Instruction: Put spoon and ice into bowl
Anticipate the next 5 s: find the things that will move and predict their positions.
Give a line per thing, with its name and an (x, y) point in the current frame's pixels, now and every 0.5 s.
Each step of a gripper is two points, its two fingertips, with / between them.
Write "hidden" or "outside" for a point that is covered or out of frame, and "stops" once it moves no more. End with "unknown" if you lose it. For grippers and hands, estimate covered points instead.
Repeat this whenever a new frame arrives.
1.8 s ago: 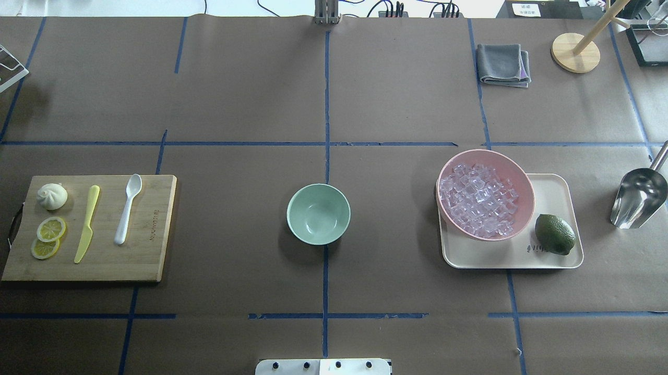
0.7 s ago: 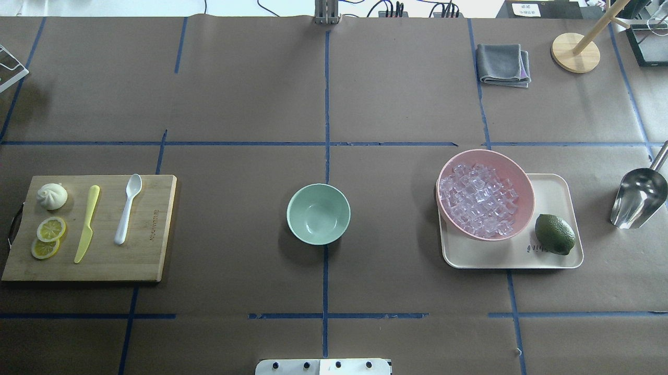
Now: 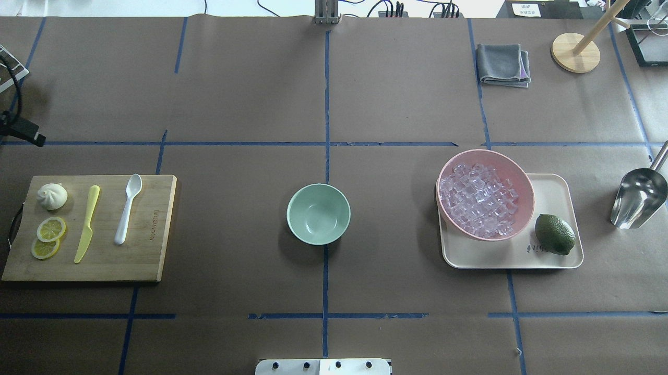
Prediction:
white plastic spoon: (128, 208) (128, 208) (128, 208) (128, 208) (128, 208) (128, 208) (130, 208) (137, 204) (181, 196) (257, 212) (311, 230)
robot's left gripper: (3, 137)/(42, 143) (73, 178)/(110, 182) (101, 198)/(137, 202) (109, 206)/(144, 211) (117, 209)/(140, 212) (125, 210)/(135, 211) (127, 210)/(133, 211) (132, 207)/(139, 208) (172, 195)/(178, 195) (259, 213)/(265, 212) (314, 234)/(321, 234)

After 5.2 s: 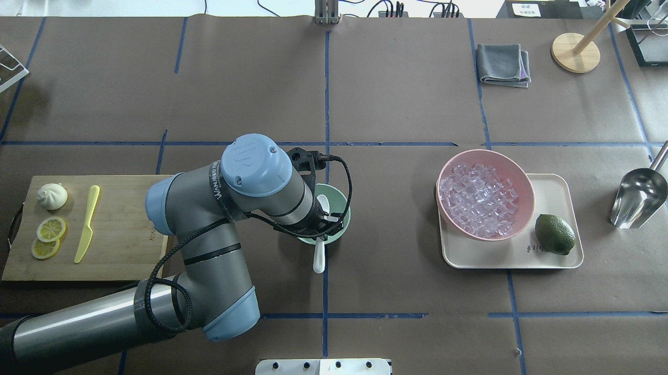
robot's left gripper: (317, 235)/(324, 235) (311, 234)/(328, 235) (270, 214)/(310, 215) (155, 156)/(192, 162) outside/(34, 137) outside outside outside outside outside outside
robot's right gripper: outside outside outside outside outside (635, 151)/outside (532, 153)/(572, 145) (464, 179)/(505, 170) (465, 188)/(506, 180) (460, 190)/(498, 182) (458, 193)/(492, 186)

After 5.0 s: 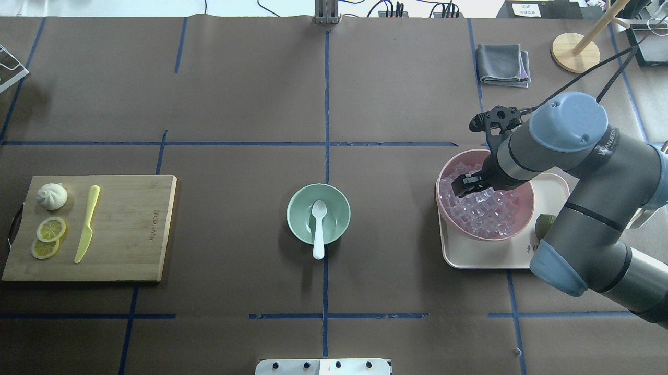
clear ice cube: (470, 197) (470, 197) (470, 197) (449, 185) (392, 183) hidden hidden hidden hidden (320, 203) (320, 203)
robot's right gripper: (459, 194)/(492, 186) (467, 198)/(496, 192) (474, 197)/(484, 195) (453, 187)/(464, 186) (390, 178)/(402, 179) (327, 202)/(337, 205) (319, 211)/(329, 213) (316, 210)/(328, 213) (310, 209)/(330, 214) (309, 183)/(349, 191) (383, 134)/(425, 138)

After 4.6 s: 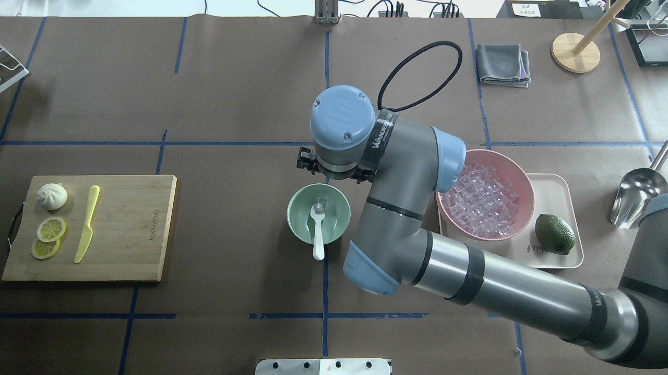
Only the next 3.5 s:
robot's right gripper: (318, 171)/(359, 179) (405, 125)/(447, 128) (502, 98)/(544, 96) (606, 99)/(647, 90) outside outside outside outside

